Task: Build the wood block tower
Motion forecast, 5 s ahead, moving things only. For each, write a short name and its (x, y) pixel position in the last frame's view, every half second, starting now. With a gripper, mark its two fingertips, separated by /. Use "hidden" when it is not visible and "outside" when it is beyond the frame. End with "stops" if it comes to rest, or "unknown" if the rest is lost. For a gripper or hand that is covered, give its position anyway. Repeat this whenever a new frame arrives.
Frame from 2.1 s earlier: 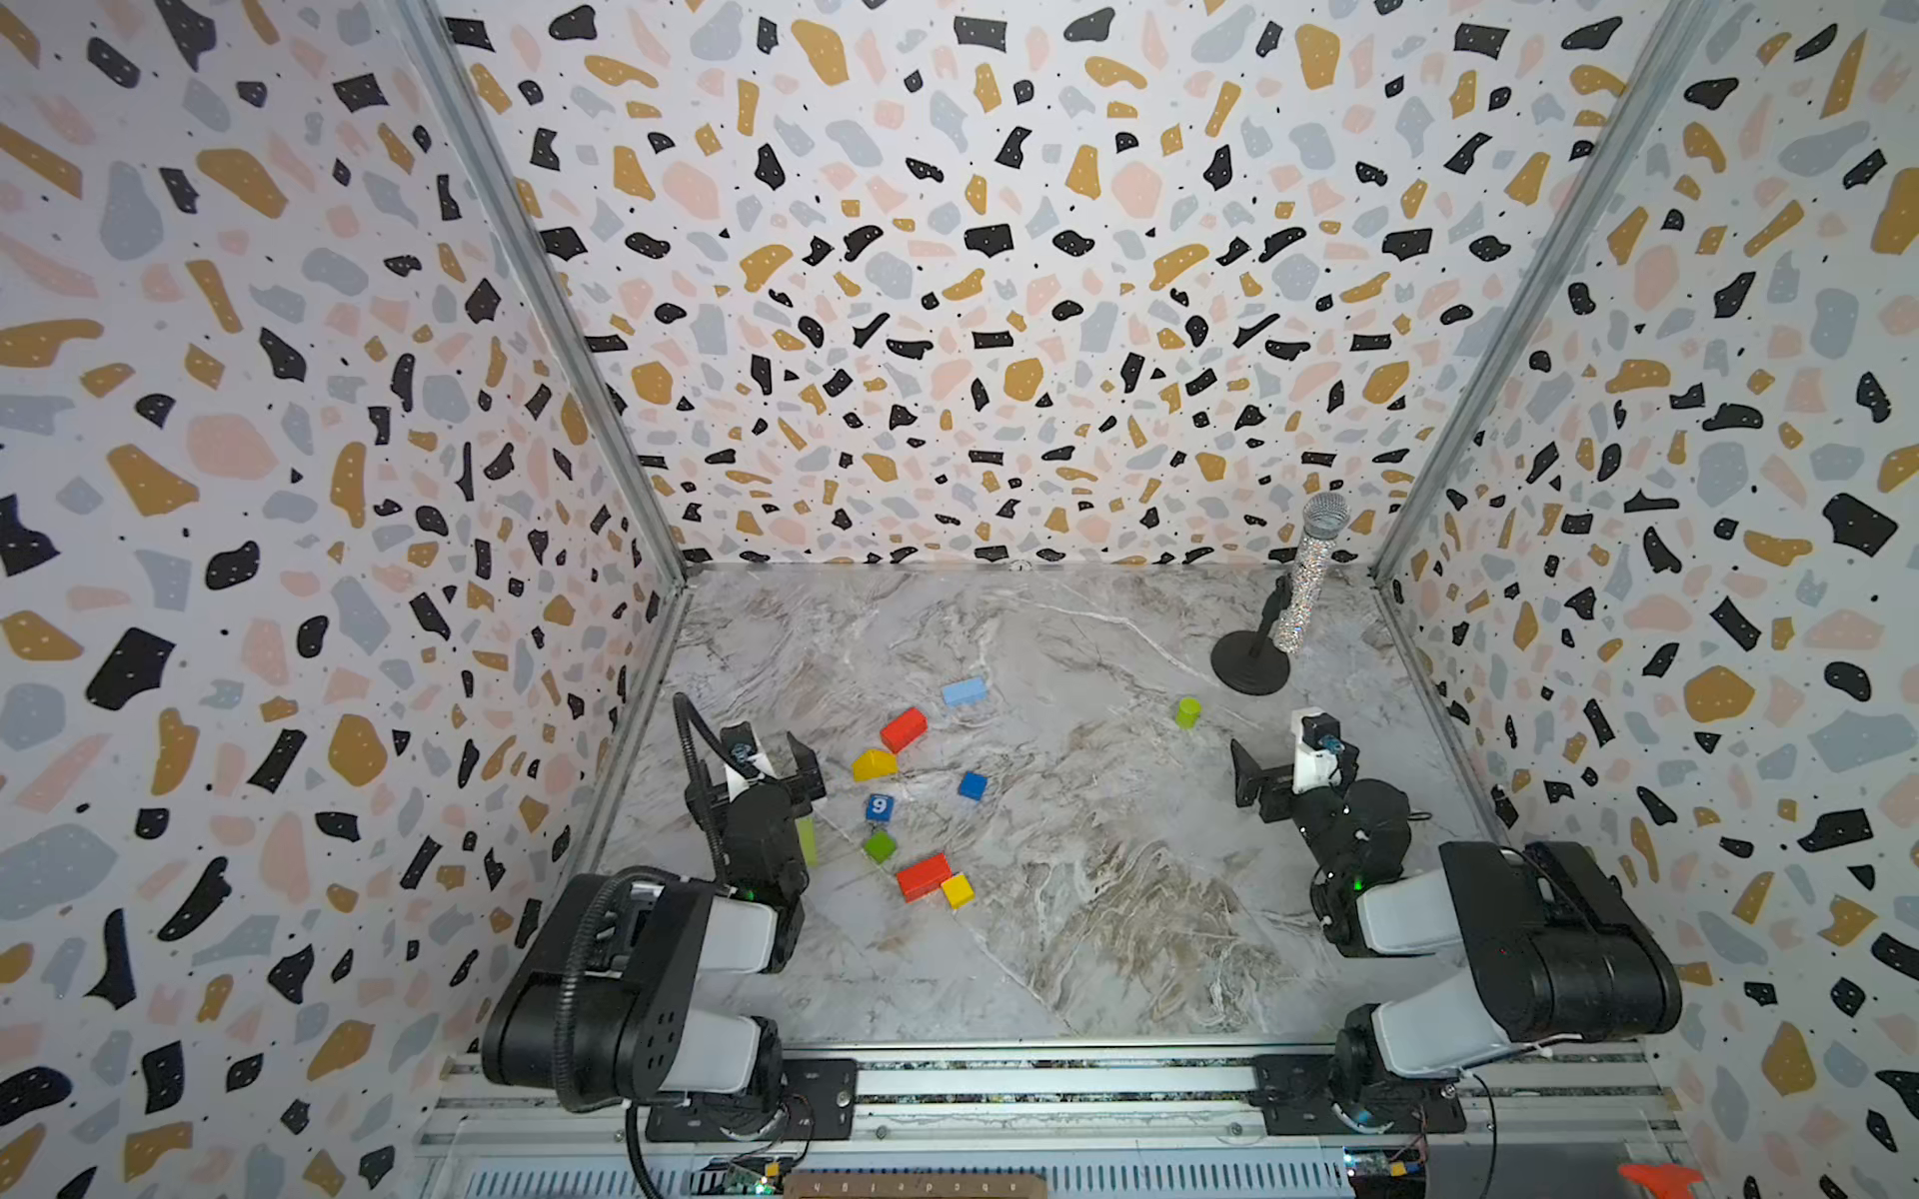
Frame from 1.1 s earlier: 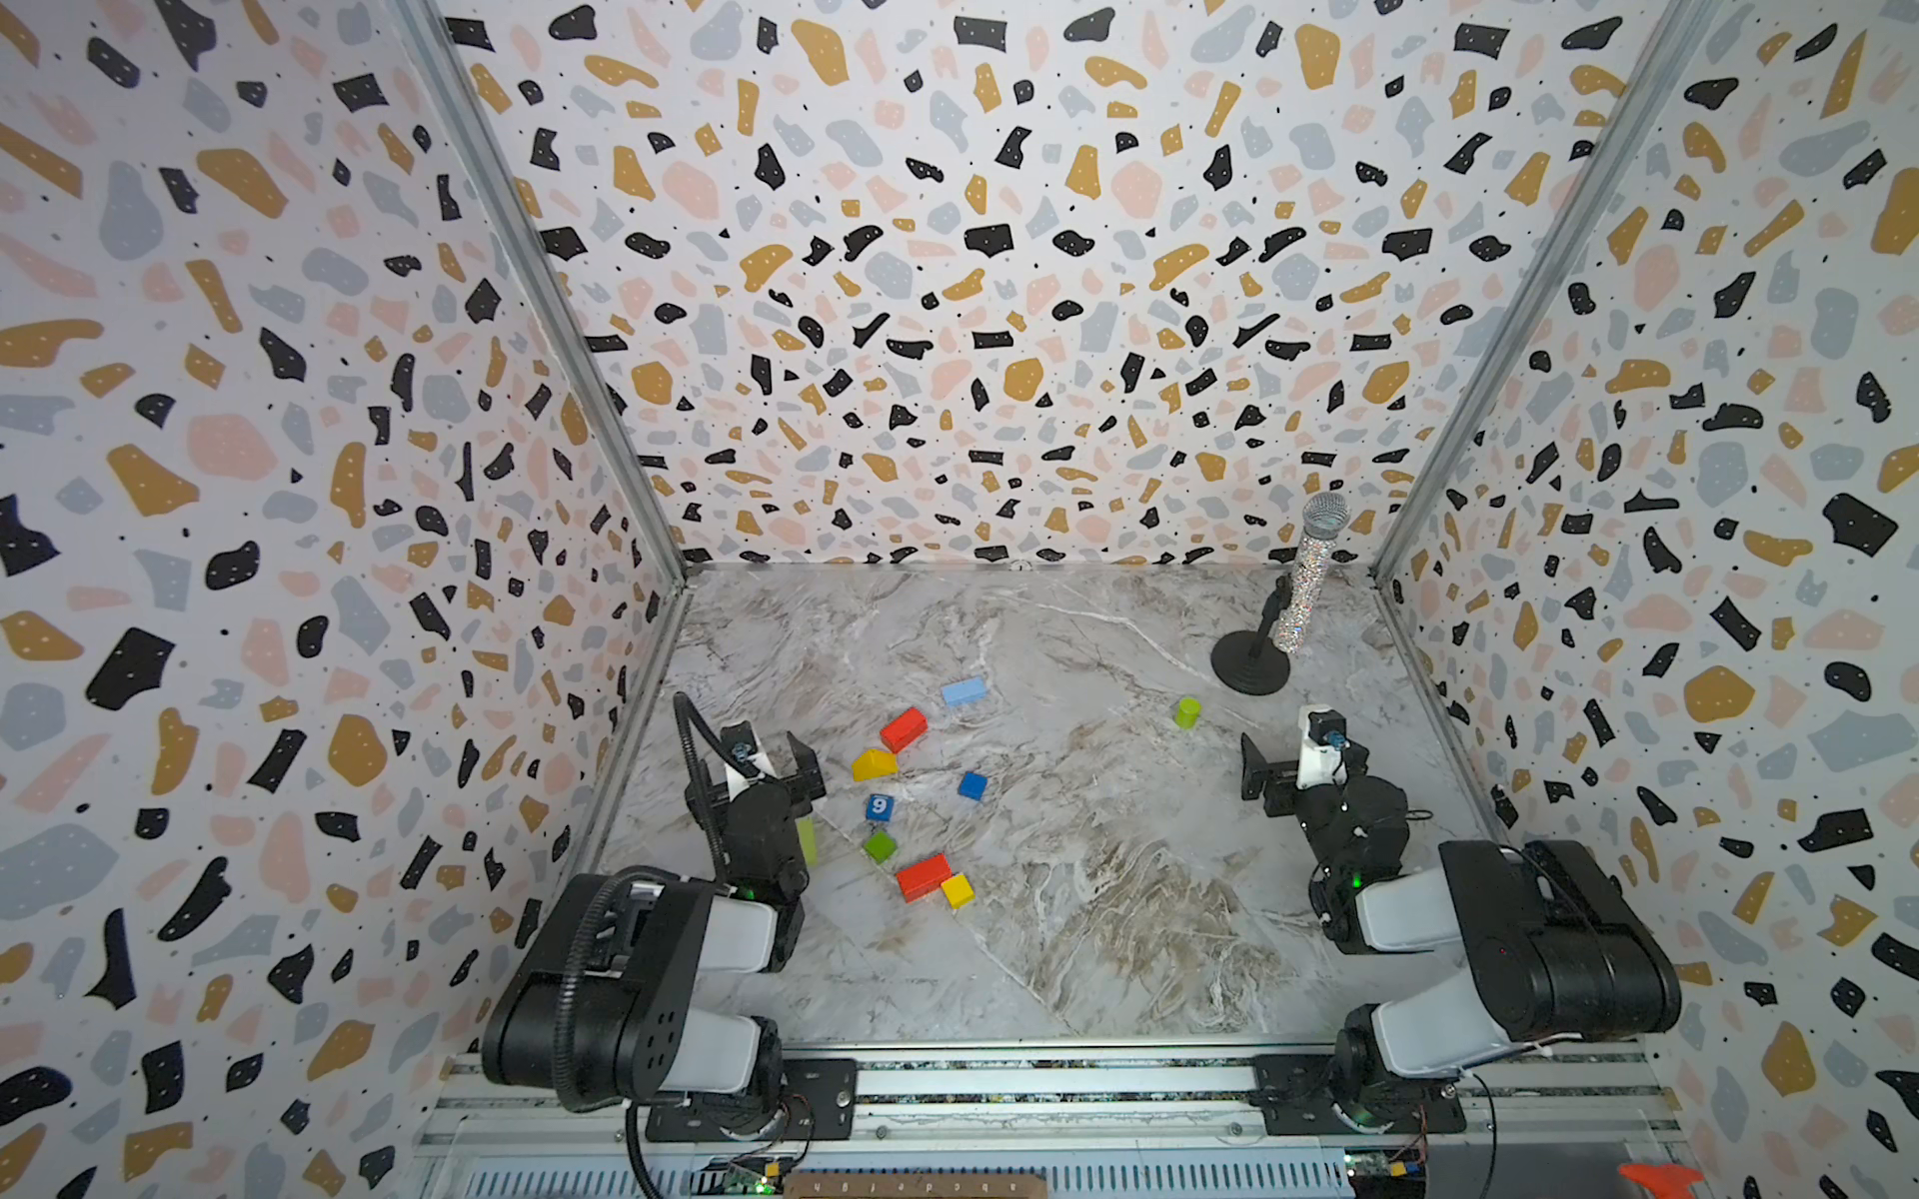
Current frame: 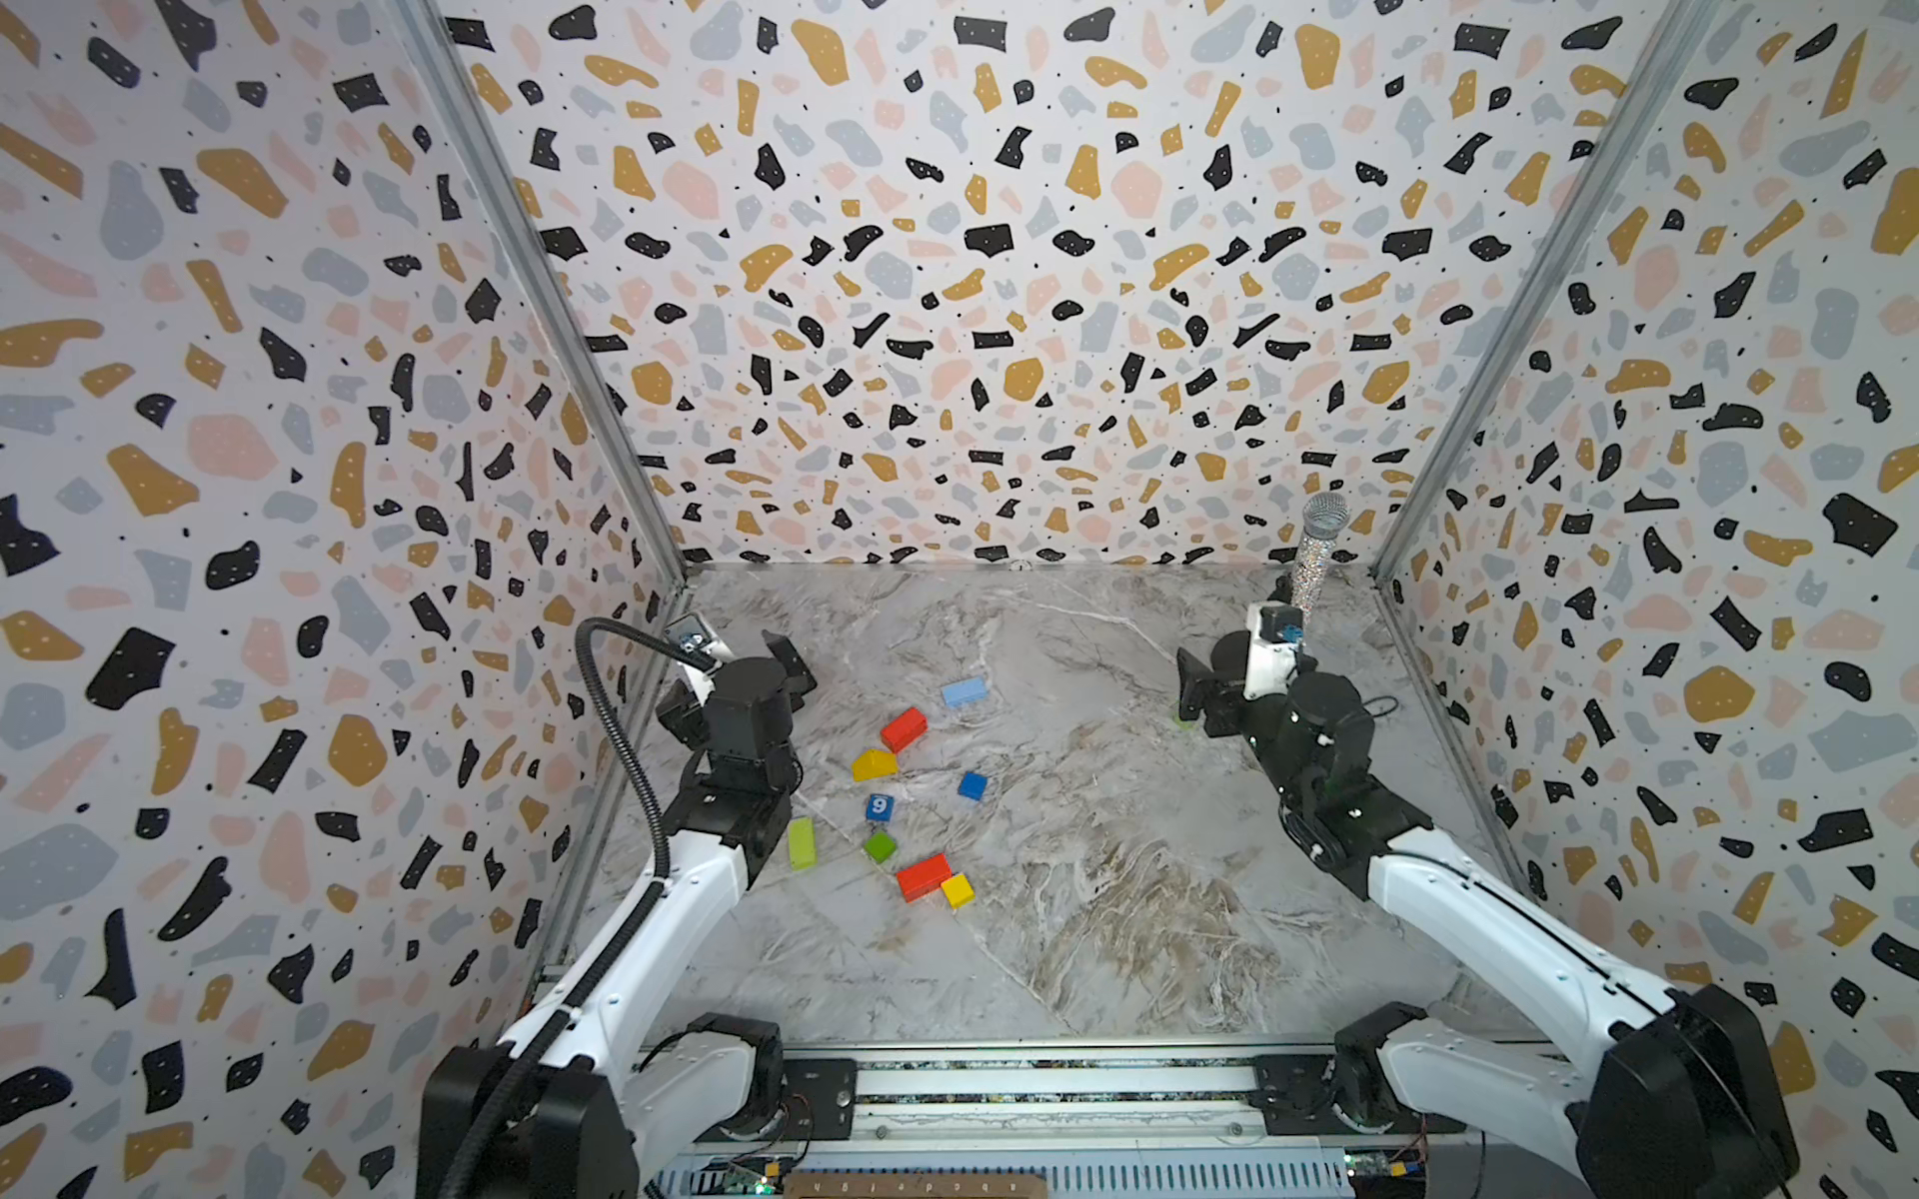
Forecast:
robot's left gripper: (691, 675)/(769, 634) (741, 689)/(812, 648) (772, 698)/(836, 655) (786, 705)/(849, 667) (746, 718)/(808, 671) (742, 721)/(802, 672) (743, 722)/(803, 673) (742, 723)/(801, 673) (742, 724)/(801, 674) (743, 722)/(803, 672) (765, 726)/(827, 680)
robot's right gripper: (1181, 651)/(1257, 644) (1091, 658)/(1163, 638) (1037, 690)/(1093, 670) (993, 690)/(1048, 670) (954, 695)/(1009, 669) (935, 700)/(990, 673) (936, 707)/(990, 679) (936, 706)/(987, 679) (938, 703)/(981, 682) (943, 702)/(979, 684) (973, 717)/(1010, 698)

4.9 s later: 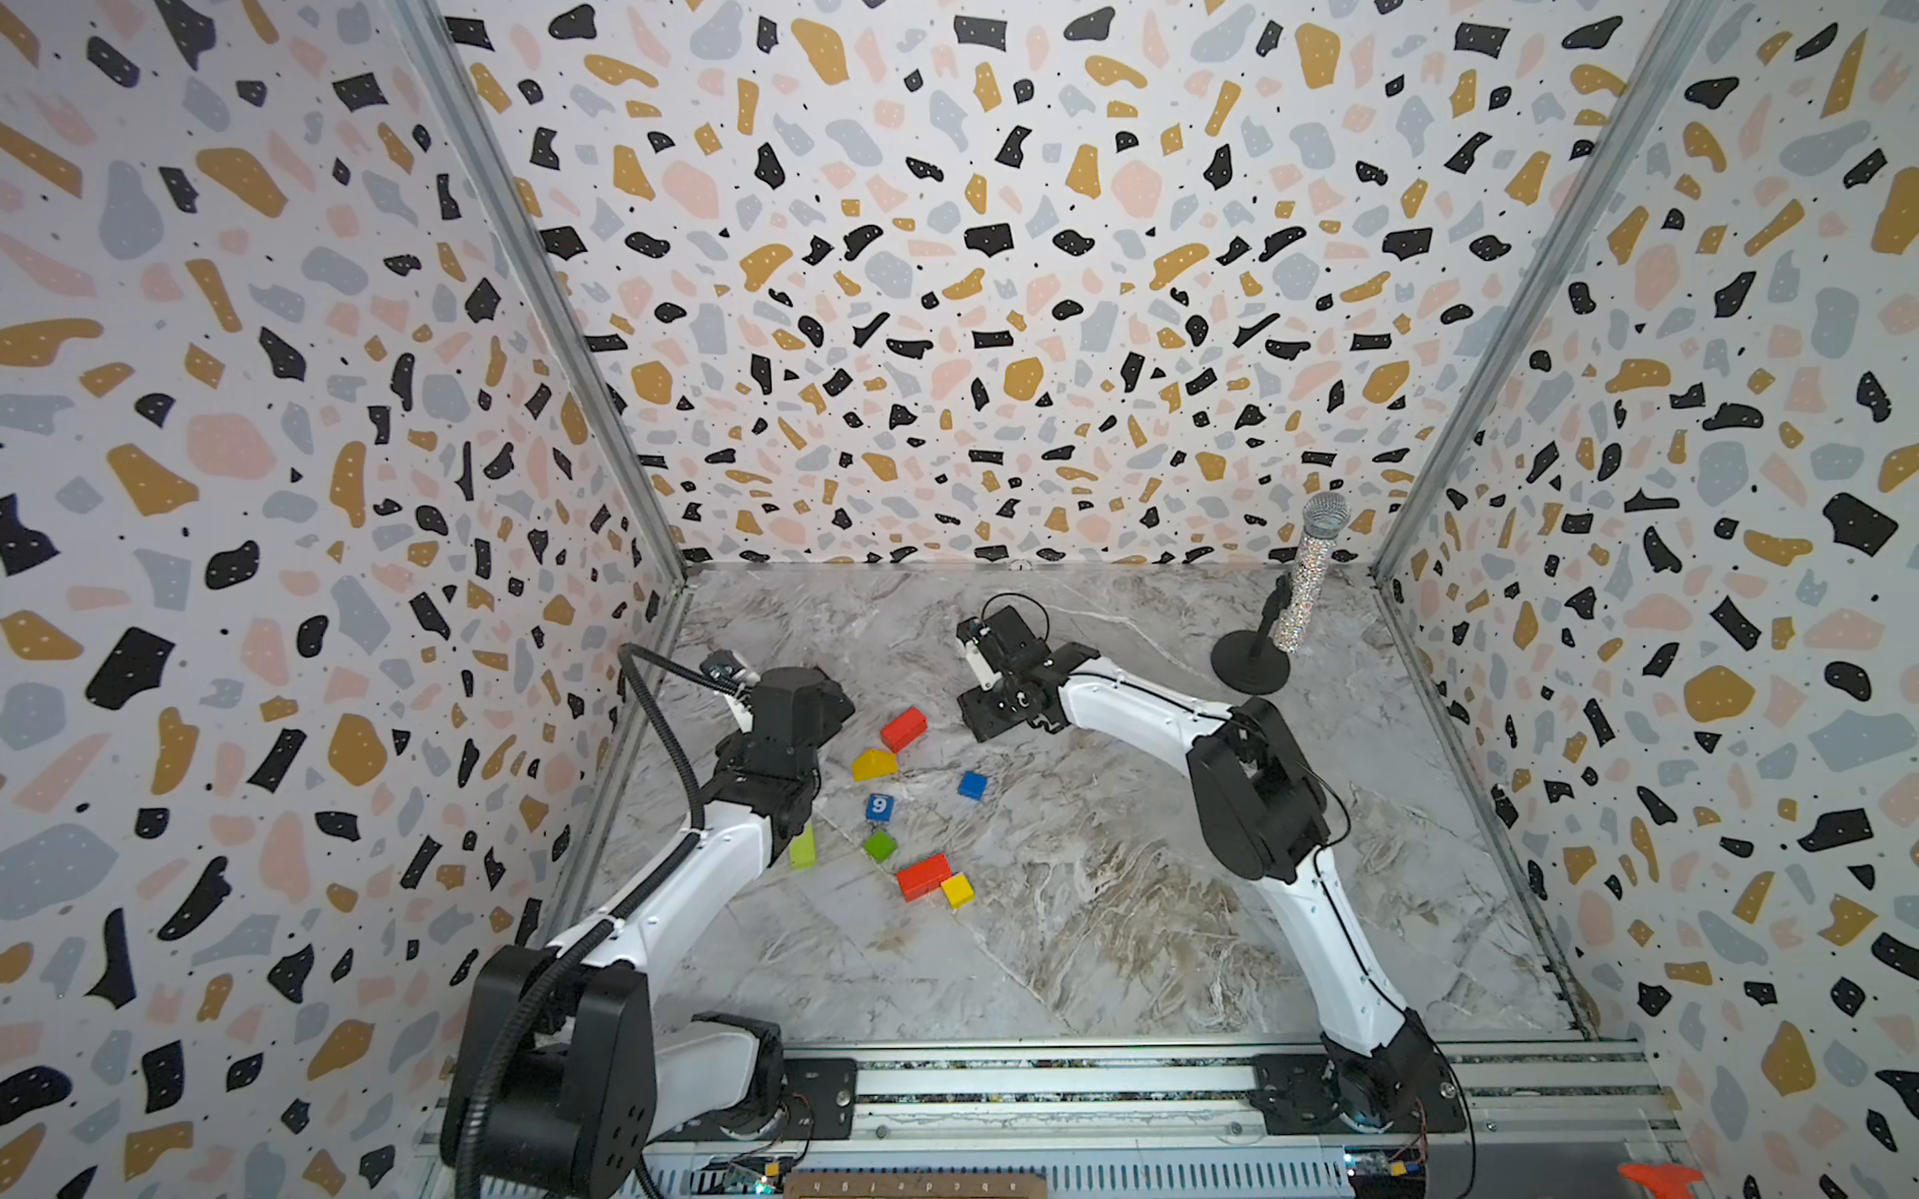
robot's left gripper: (757, 724)/(818, 677) (794, 744)/(862, 705) (786, 769)/(860, 735) (784, 800)/(859, 768) (784, 806)/(857, 770) (785, 802)/(857, 765) (782, 803)/(855, 766) (774, 805)/(846, 769) (764, 788)/(822, 763) (766, 798)/(811, 787) (773, 801)/(804, 793)
robot's right gripper: (965, 719)/(1001, 700) (1028, 735)/(1069, 714) (1050, 826)/(1081, 792) (1027, 848)/(1046, 803) (1016, 849)/(1030, 802) (1020, 850)/(1037, 794) (1035, 838)/(1054, 782) (1027, 799)/(1061, 745) (1065, 773)/(1110, 746) (1083, 804)/(1116, 790) (1100, 799)/(1125, 789)

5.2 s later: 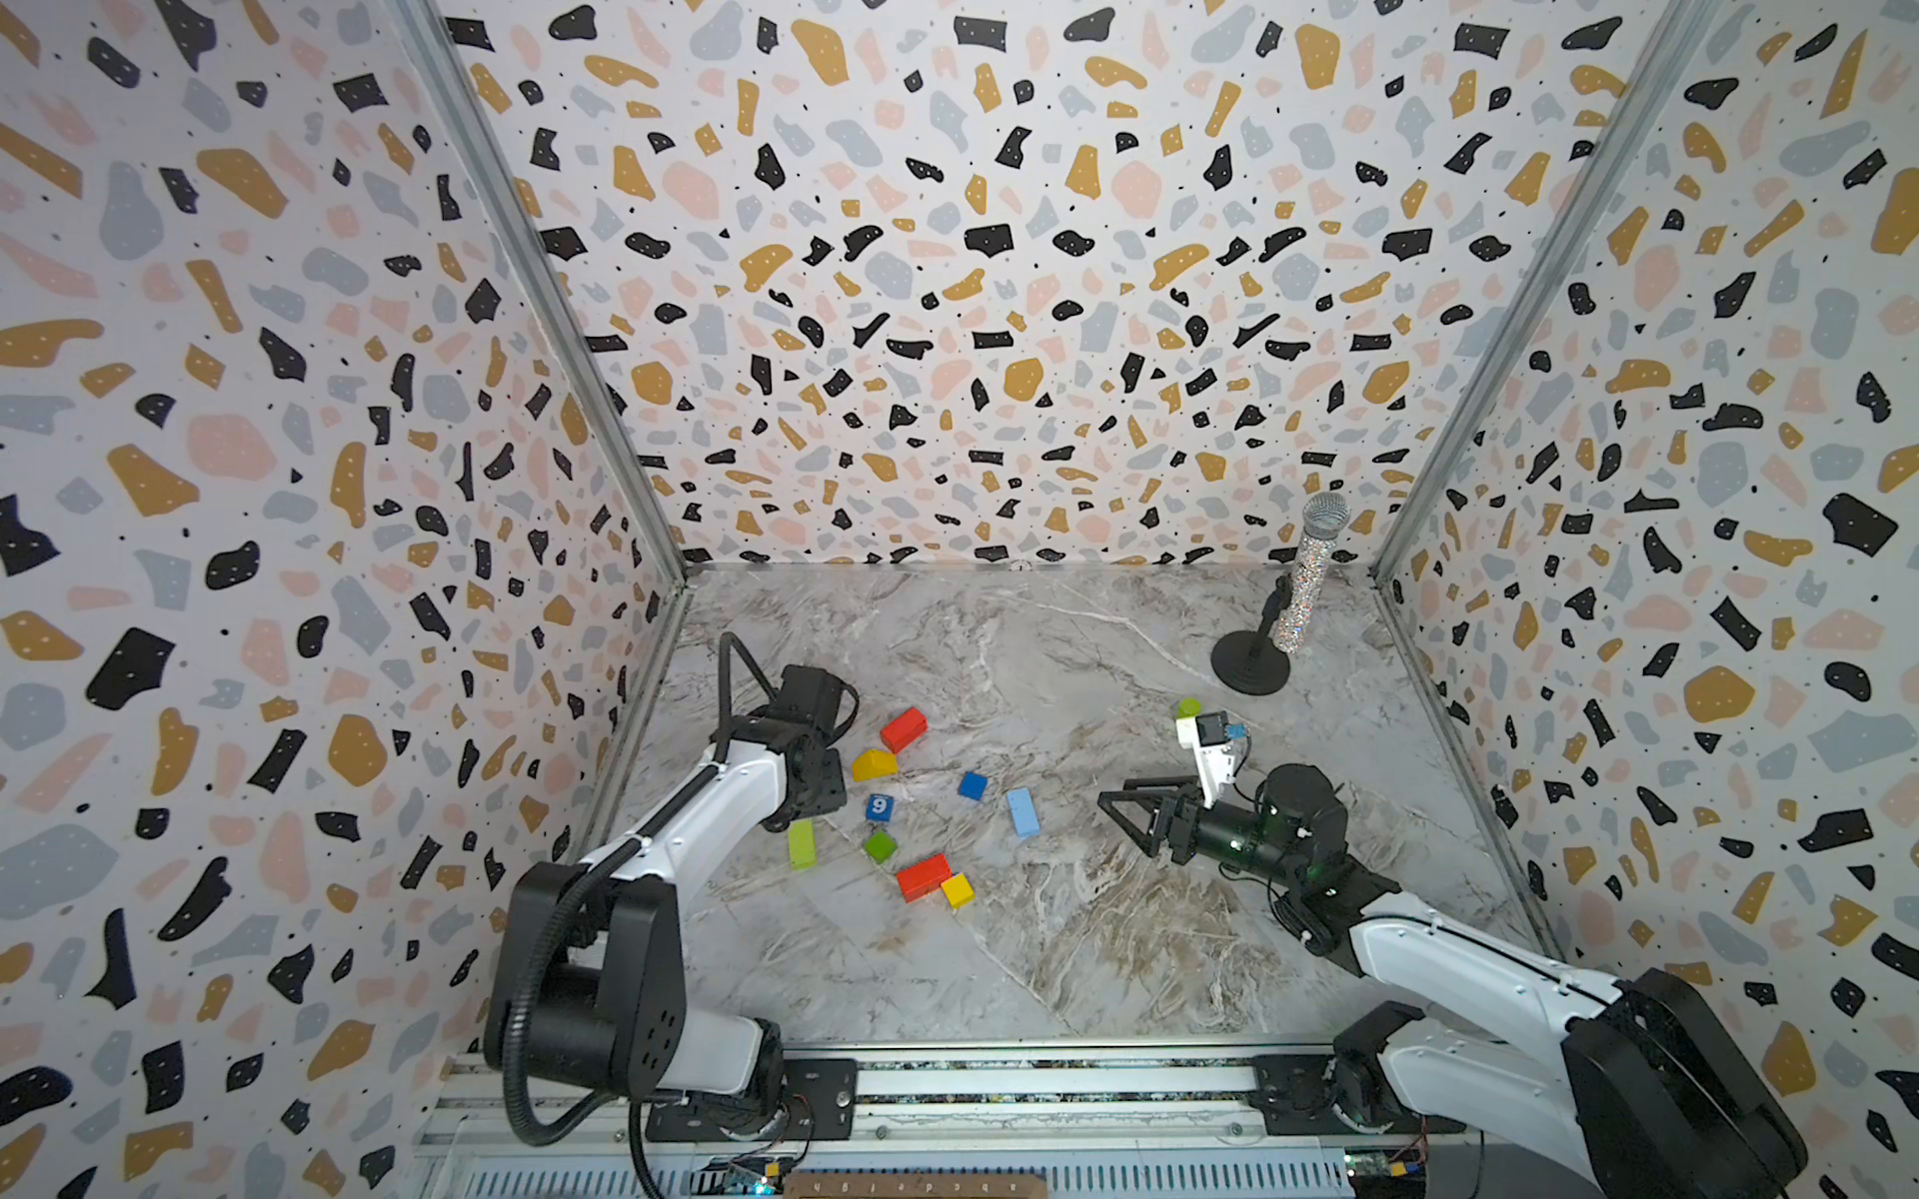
lime green rectangular block: (801, 842) (801, 842) (801, 842) (801, 841) (807, 824) hidden hidden hidden hidden hidden (1043, 803)
robot's left gripper: (783, 800)/(815, 792) (777, 820)/(820, 806) (779, 841)/(815, 827) (789, 830)/(808, 822) (817, 782)/(836, 775) (936, 756)/(957, 753) (998, 775)/(1018, 770) (1032, 785)/(1052, 778) stops
robot's right gripper: (1101, 798)/(1125, 787) (1103, 803)/(1125, 790) (1104, 802)/(1125, 788) (1101, 804)/(1127, 786) (1109, 789)/(1145, 780) (1148, 757)/(1189, 767) (1177, 747)/(1221, 767) (1181, 761)/(1223, 785) stops

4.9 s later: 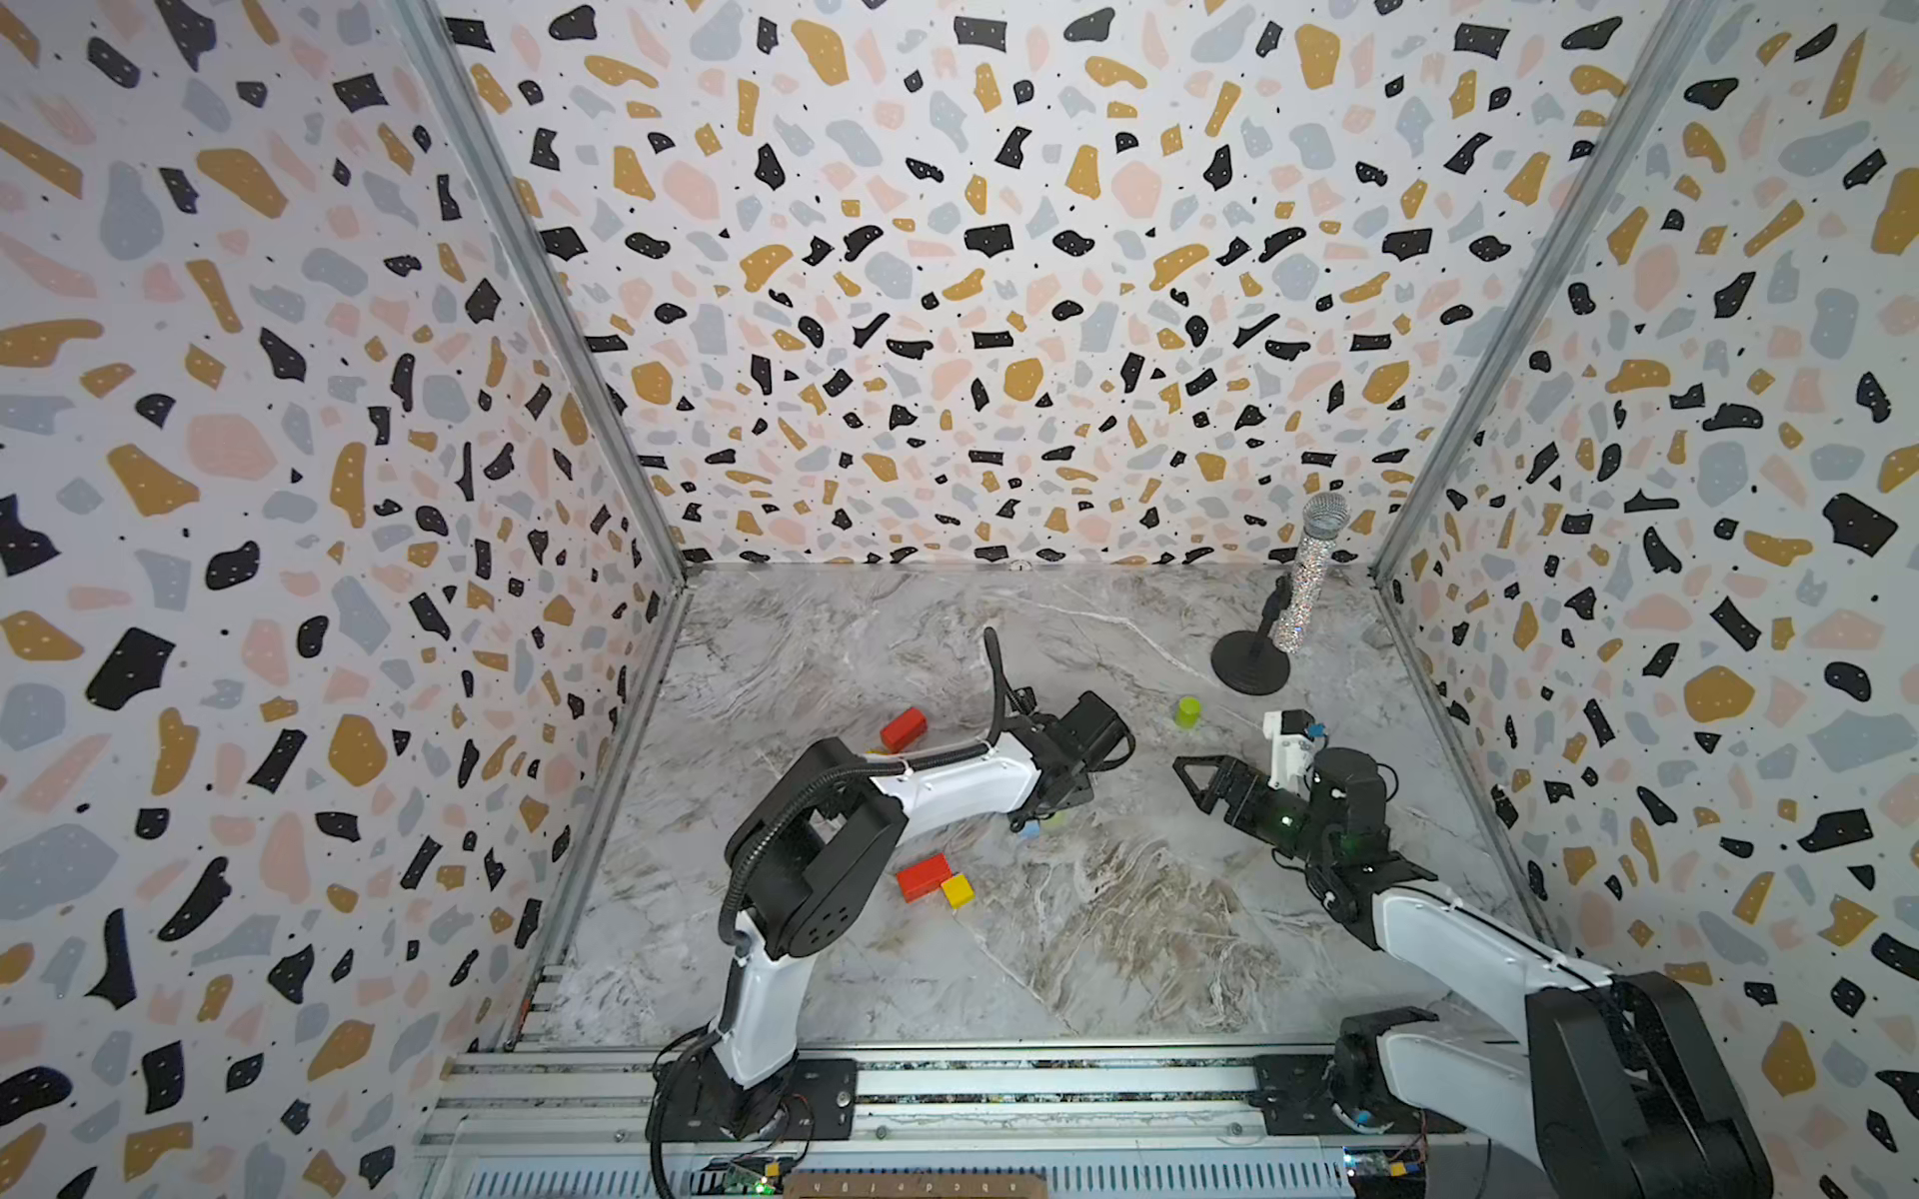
robot's left gripper: (1029, 793)/(1059, 783) (1003, 775)/(1044, 762) (976, 811)/(1017, 796) (1004, 792)/(1024, 784) (999, 815)/(999, 815) (1001, 822)/(1001, 822) (1002, 812)/(1002, 812) (1012, 803)/(1012, 803) (1018, 799)/(1018, 799) (999, 779)/(1017, 772) (890, 728)/(955, 702)
robot's right gripper: (1178, 763)/(1219, 785) (1162, 775)/(1180, 781) (1112, 761)/(1119, 761) (1092, 772)/(1094, 773) (1073, 773)/(1075, 773) (1062, 783)/(1064, 783) (1064, 792)/(1066, 792) (1064, 792)/(1066, 792) (1067, 793)/(1069, 793) (1083, 776)/(1085, 776) (1079, 761)/(1107, 755)

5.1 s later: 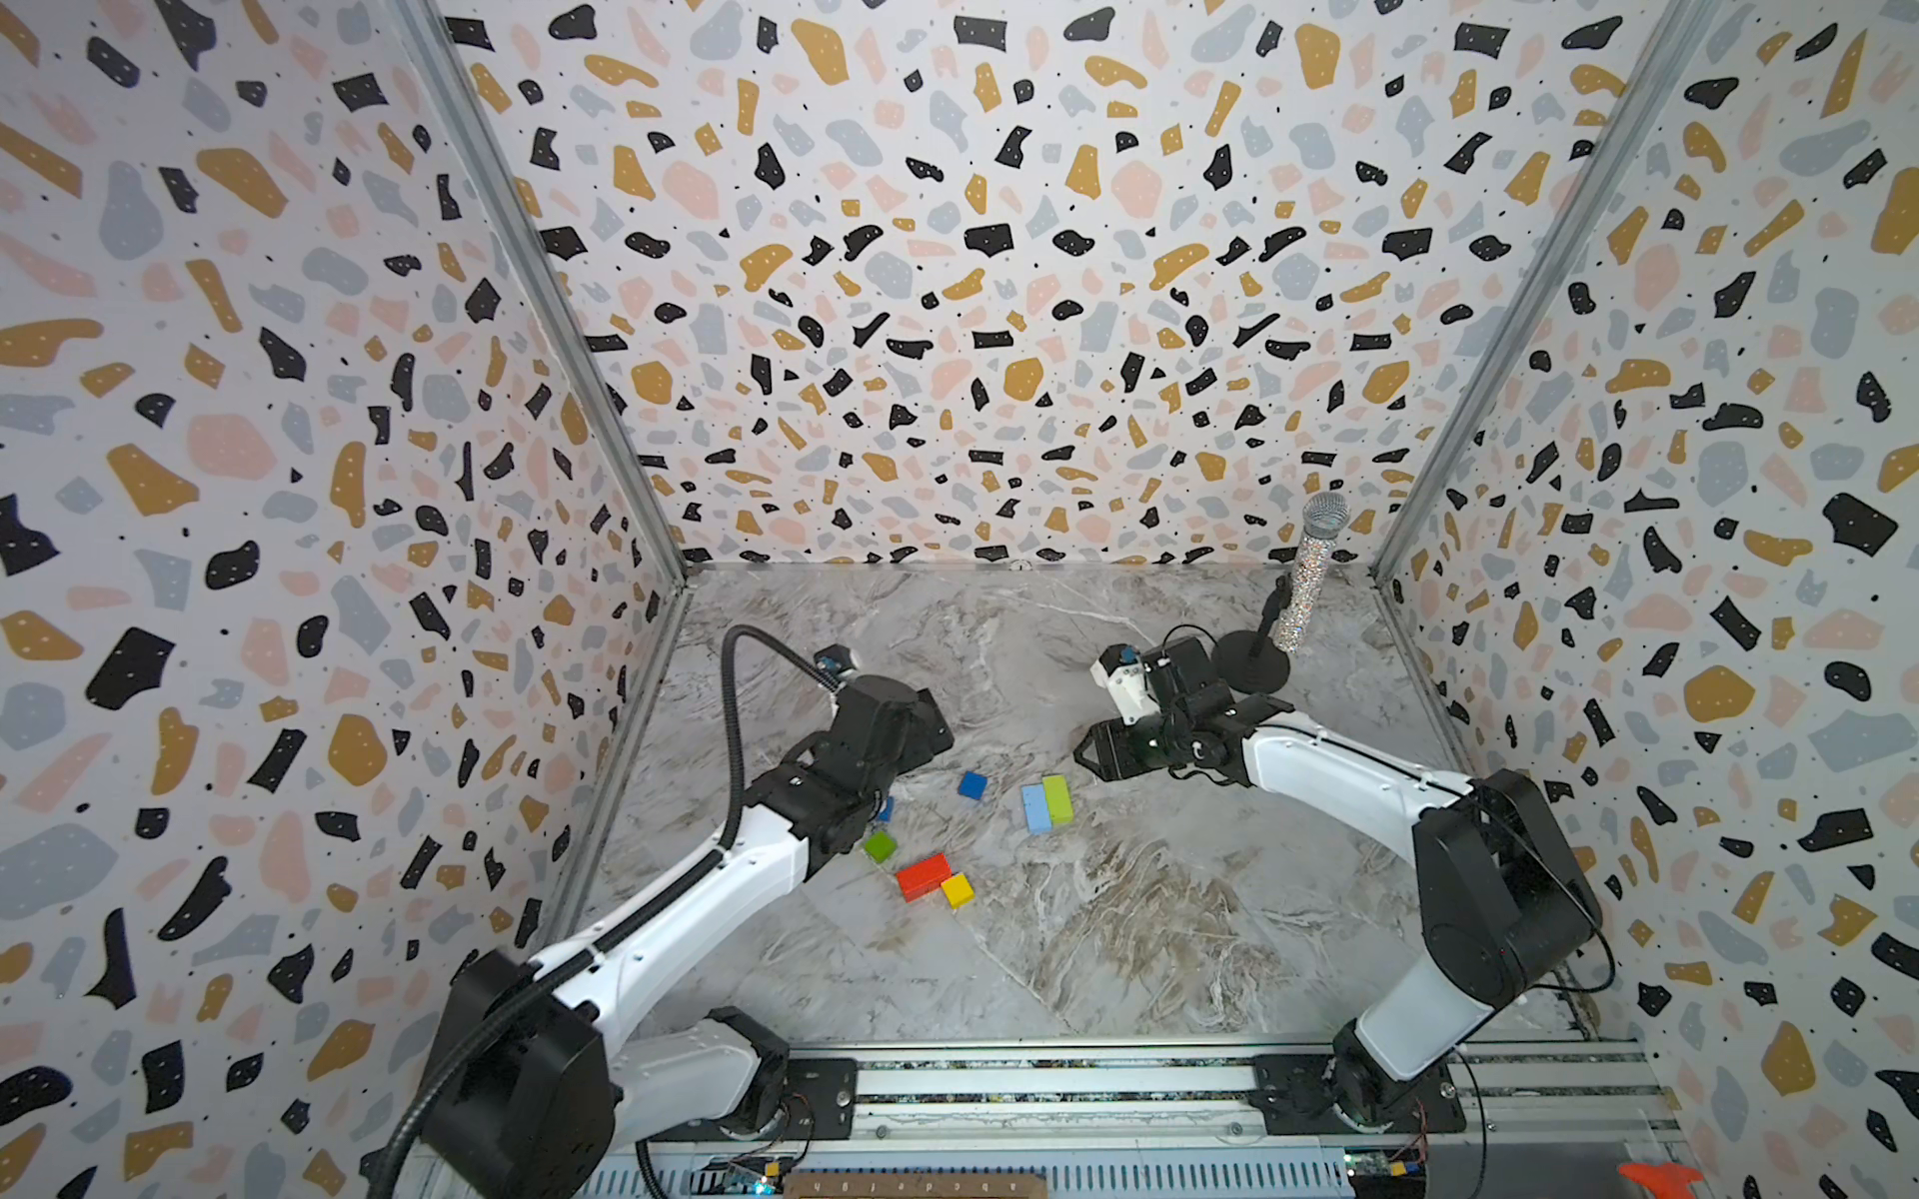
robot's left gripper: (865, 734)/(934, 704) (783, 796)/(851, 756) (753, 823)/(814, 776) (759, 825)/(819, 780) (764, 825)/(824, 781) (767, 825)/(826, 781) (767, 825)/(826, 781) (767, 825)/(827, 780) (768, 824)/(827, 780) (766, 819)/(827, 776) (801, 822)/(863, 788)
robot's right gripper: (1072, 757)/(1104, 749) (982, 747)/(1034, 714) (928, 752)/(979, 712) (901, 739)/(947, 702) (886, 745)/(934, 706) (885, 752)/(929, 718) (885, 739)/(918, 715) (883, 742)/(924, 712) (890, 740)/(924, 717) (914, 738)/(951, 717) (962, 715)/(1006, 700)

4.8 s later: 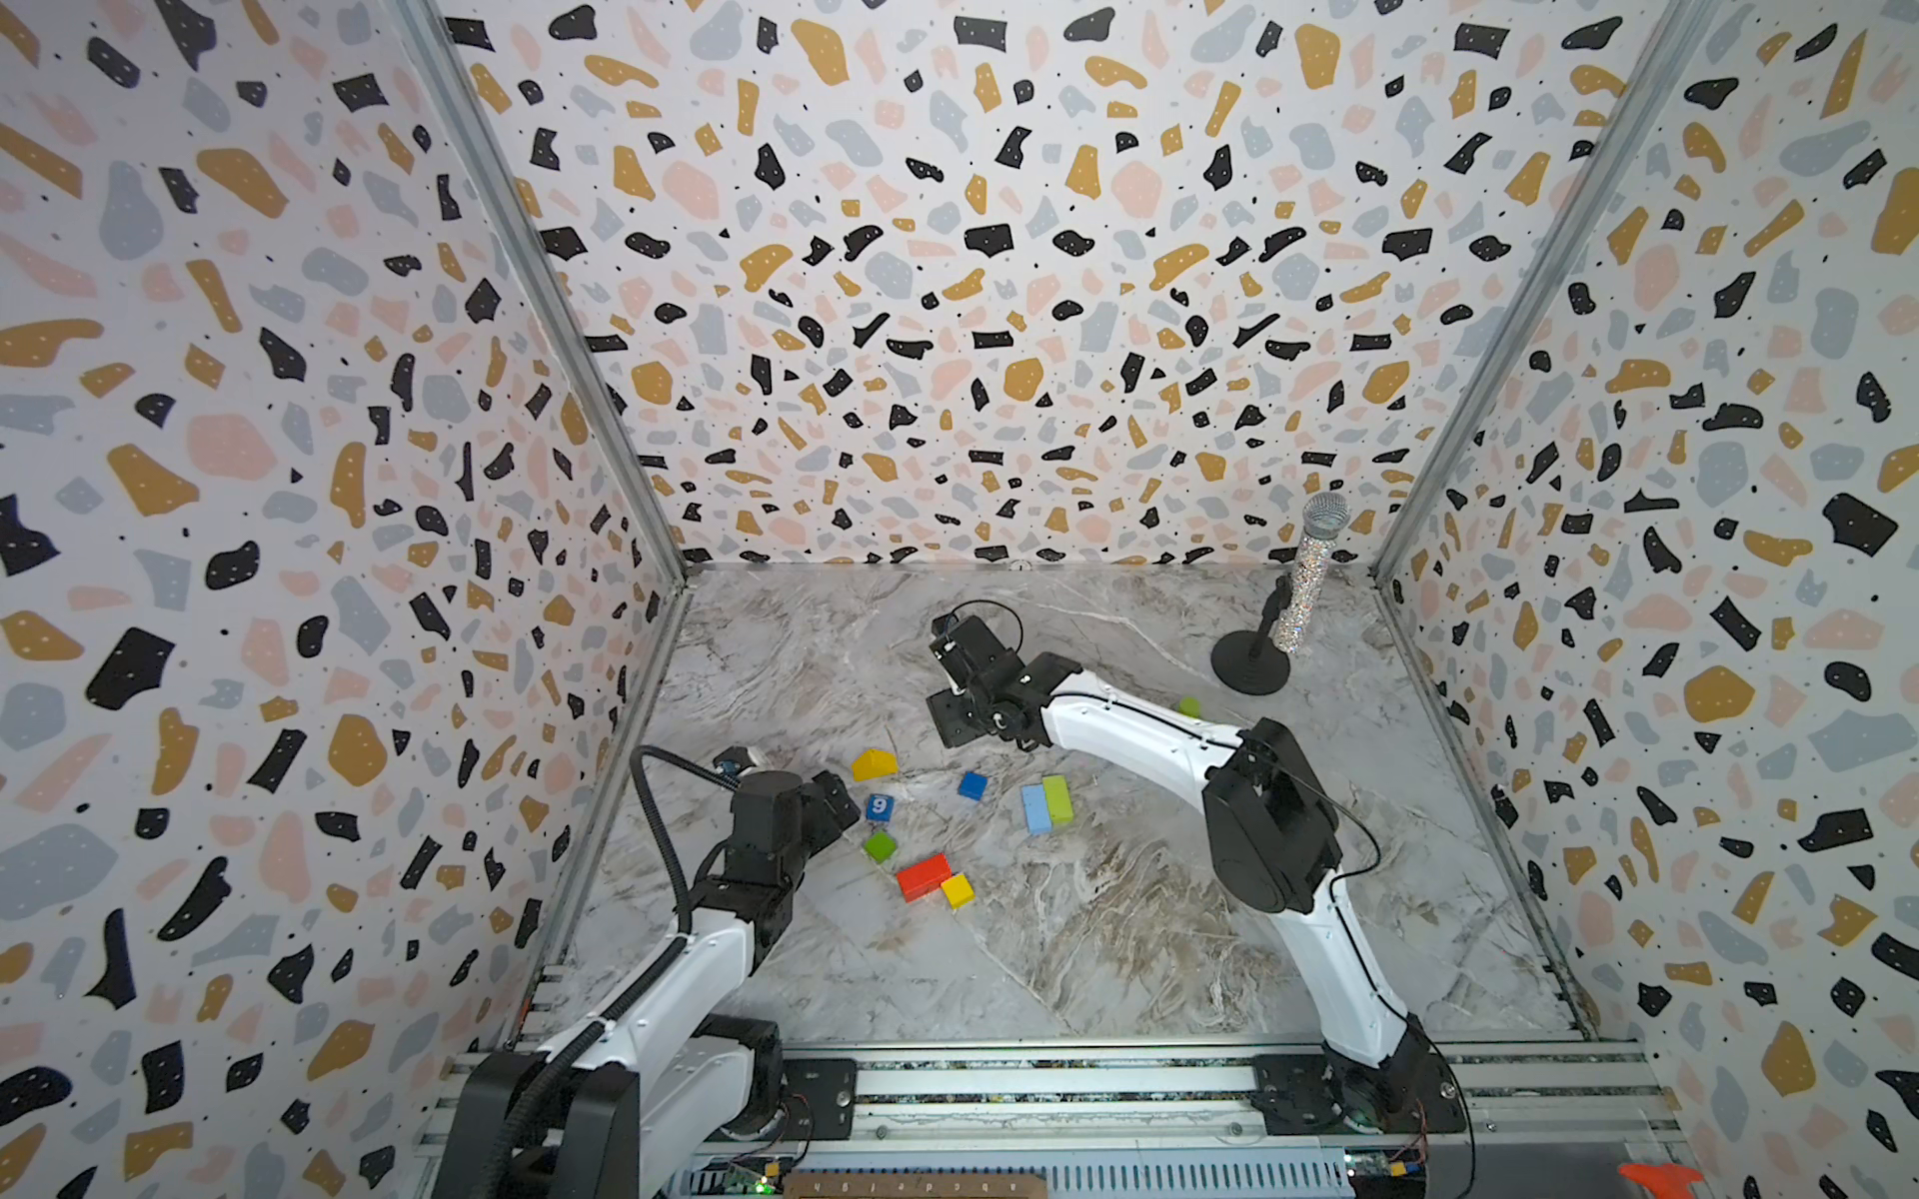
robot's left gripper: (774, 818)/(834, 778) (825, 814)/(889, 787) (847, 796)/(914, 773) (841, 797)/(908, 773) (840, 795)/(907, 771) (839, 798)/(906, 775) (838, 798)/(905, 774) (831, 803)/(900, 778) (828, 806)/(897, 782) (826, 807)/(895, 782) (804, 794)/(876, 765)
robot's right gripper: (937, 717)/(979, 699) (1000, 741)/(1044, 727) (1040, 766)/(1085, 756) (1032, 778)/(1077, 769) (1025, 788)/(1070, 779) (1024, 796)/(1069, 787) (1023, 796)/(1068, 787) (1021, 797)/(1072, 786) (1023, 790)/(1067, 780) (1022, 789)/(1071, 778) (1008, 797)/(1072, 772)

